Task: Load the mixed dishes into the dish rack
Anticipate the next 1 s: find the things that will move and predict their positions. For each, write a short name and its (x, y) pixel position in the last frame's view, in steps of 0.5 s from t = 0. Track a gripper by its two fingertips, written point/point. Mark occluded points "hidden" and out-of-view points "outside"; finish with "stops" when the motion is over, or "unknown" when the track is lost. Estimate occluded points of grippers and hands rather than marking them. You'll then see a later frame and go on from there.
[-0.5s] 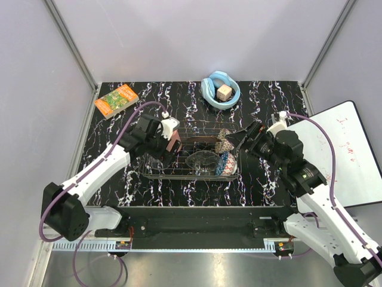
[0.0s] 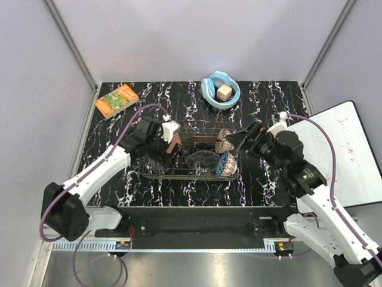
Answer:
robot's left gripper: (161, 152)/(175, 164) (155, 148)/(171, 160) (118, 141)/(141, 149)

